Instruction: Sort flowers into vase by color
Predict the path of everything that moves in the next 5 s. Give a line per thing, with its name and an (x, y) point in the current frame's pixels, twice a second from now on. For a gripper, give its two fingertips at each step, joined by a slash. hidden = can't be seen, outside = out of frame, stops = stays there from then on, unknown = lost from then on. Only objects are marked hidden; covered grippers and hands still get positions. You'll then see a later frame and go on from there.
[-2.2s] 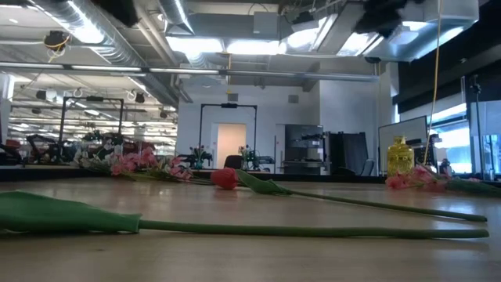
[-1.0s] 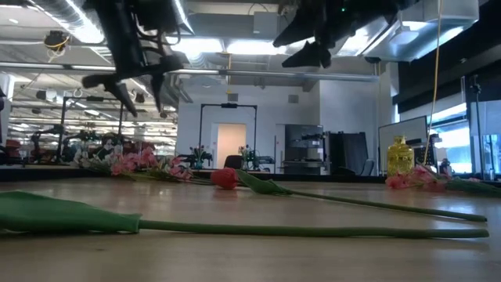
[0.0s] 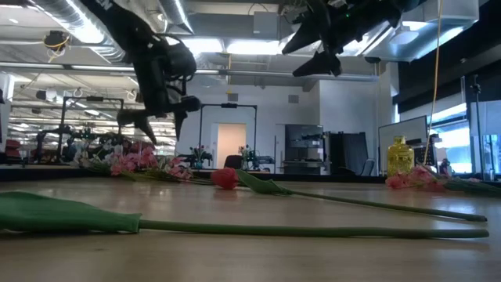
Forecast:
white flower bunch: (117, 161) (117, 161) (117, 161) (118, 163) (124, 159) (141, 39) hidden hidden hidden hidden hidden
robot's left gripper: (158, 142)/(178, 138) (132, 131)/(152, 128) (113, 150)/(133, 150) (107, 170)/(127, 171) (122, 162)/(123, 162) (154, 59)/(154, 59) outside outside outside outside outside
robot's right gripper: (284, 53)/(295, 74) (289, 53)/(298, 80) (291, 44)/(299, 74) (291, 52)/(301, 78) (295, 28)/(300, 54) outside outside outside outside outside outside

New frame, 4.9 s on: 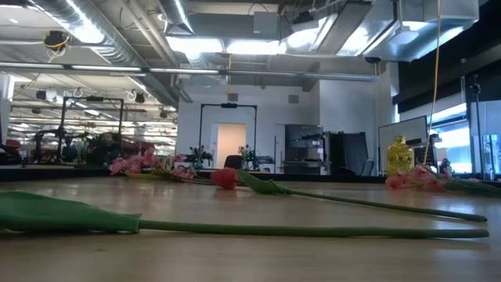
robot's left gripper: outside outside outside outside outside outside outside outside (138, 107)/(153, 96) outside outside
robot's right gripper: outside outside outside outside outside outside outside outside outside outside outside/(481, 1)

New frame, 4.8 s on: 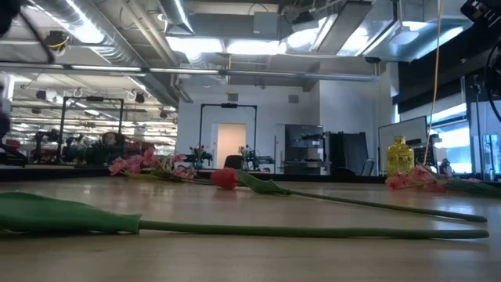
robot's right gripper: outside outside/(479, 1) outside outside outside outside outside outside outside outside outside

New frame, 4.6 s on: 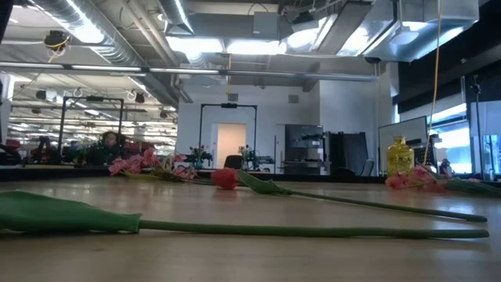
pink flower bunch: (157, 166) (157, 166) (157, 166) (157, 166) (157, 166) (157, 166) (157, 166) (157, 166) (157, 166) (161, 167) (171, 168)
robot's left gripper: outside outside outside outside outside outside outside (288, 18)/(302, 5) (179, 140)/(193, 139) (154, 177)/(166, 175) (177, 173)/(178, 173)

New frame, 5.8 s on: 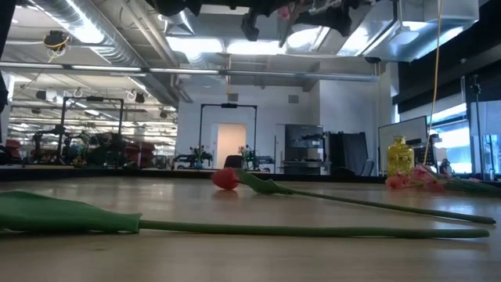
pink flower bunch: (291, 13) (288, 12) (310, 9) (367, 27) (393, 49) (395, 64) (398, 79) (400, 88) (401, 88) stops
robot's right gripper: outside/(305, 21) outside/(294, 0) outside (389, 31)/(390, 31) (399, 52)/(400, 52) (397, 66)/(401, 66) (391, 76)/(409, 73) (404, 85)/(425, 84) (414, 71)/(433, 75) (421, 9)/(422, 35) (393, 54)/(391, 75)

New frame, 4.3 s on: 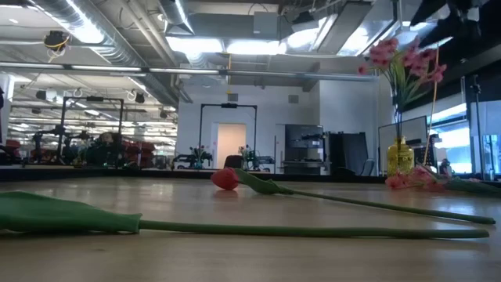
pink flower bunch: (442, 183) (442, 183) (442, 183) (442, 183) (447, 183) (400, 92) (364, 17) (379, 8) (396, 11) (398, 30) (399, 47)
robot's right gripper: (414, 32)/(424, 50) (394, 39)/(398, 60) (420, 73)/(417, 90) (456, 176)/(475, 174) (461, 202)/(482, 198) (422, 174)/(423, 174) outside outside (402, 4)/(403, 4) (399, 21)/(400, 21) (398, 35)/(399, 34)

